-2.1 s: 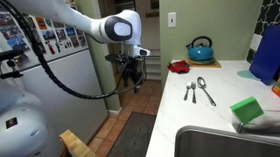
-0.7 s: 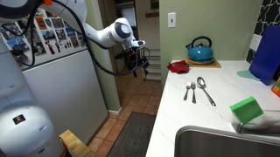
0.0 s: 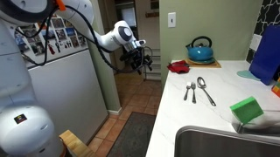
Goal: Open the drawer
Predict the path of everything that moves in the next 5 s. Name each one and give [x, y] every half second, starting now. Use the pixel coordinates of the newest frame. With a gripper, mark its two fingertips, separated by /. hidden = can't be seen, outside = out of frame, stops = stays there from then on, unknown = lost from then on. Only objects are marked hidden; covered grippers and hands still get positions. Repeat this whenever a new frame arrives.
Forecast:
wooden cutlery drawer: hidden hidden hidden hidden hidden hidden hidden hidden hidden [174, 104] [159, 102]
gripper: [151, 70]/[141, 74] [155, 77]/[145, 80] [158, 84]/[149, 87] [163, 89]/[154, 92] [166, 90]/[158, 94] [167, 92]/[160, 95] [167, 93]/[165, 94] [167, 92]/[165, 93] [163, 92]/[162, 93] [155, 91]/[154, 92] [141, 85]/[138, 86]

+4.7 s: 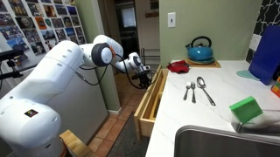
wooden cutlery drawer: [168, 103] [154, 102] [147, 101] [146, 101] [145, 100] [145, 100] [143, 100] [138, 100] [133, 99] stops
gripper: [151, 91]/[149, 91] [138, 79]/[133, 81] [136, 69]/[127, 73] [141, 68]/[134, 71] [138, 74]/[136, 74] [133, 77]/[133, 77] [132, 76]/[132, 76] [127, 76]/[127, 76] [119, 76]/[119, 76] [112, 77]/[112, 77] [116, 72]/[116, 72]

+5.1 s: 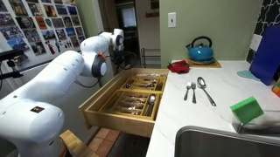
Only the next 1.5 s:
gripper: [118, 69]/[118, 69] [132, 60]/[127, 61] [136, 59]/[126, 60] [132, 55]/[122, 56]

